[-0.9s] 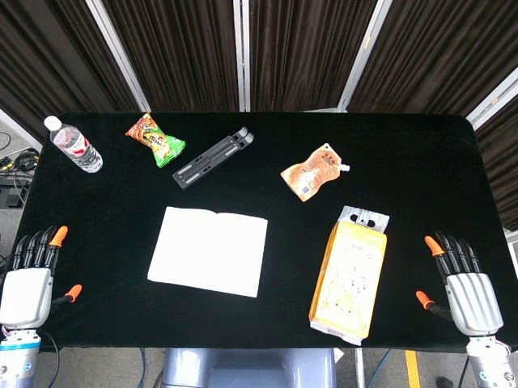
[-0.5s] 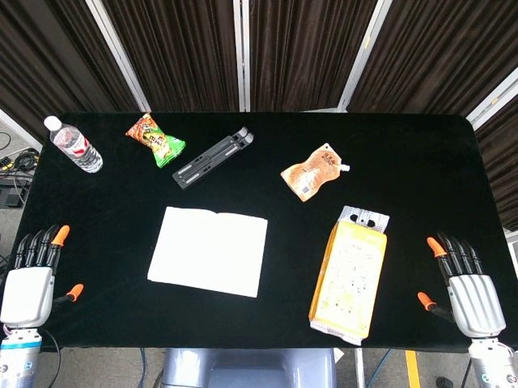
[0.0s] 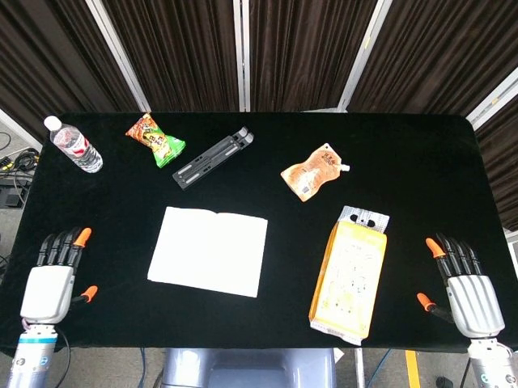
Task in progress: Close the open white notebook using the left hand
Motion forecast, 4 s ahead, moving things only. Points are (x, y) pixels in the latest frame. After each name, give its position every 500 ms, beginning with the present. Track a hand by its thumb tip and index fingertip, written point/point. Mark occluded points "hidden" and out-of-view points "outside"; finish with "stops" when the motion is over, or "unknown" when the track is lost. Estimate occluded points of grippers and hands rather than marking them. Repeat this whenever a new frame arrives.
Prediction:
white notebook: (209, 251) (209, 251) (209, 251) (209, 251) (211, 248) (214, 242) (224, 243) (231, 246) (231, 246)
left hand: (96, 288)/(89, 230) (138, 287)/(148, 234) (161, 288)/(175, 239) (165, 282)/(179, 238) (166, 277)/(181, 236) (169, 269)/(185, 229) (184, 268)/(202, 229) (183, 270)/(199, 228) (162, 272)/(173, 223)

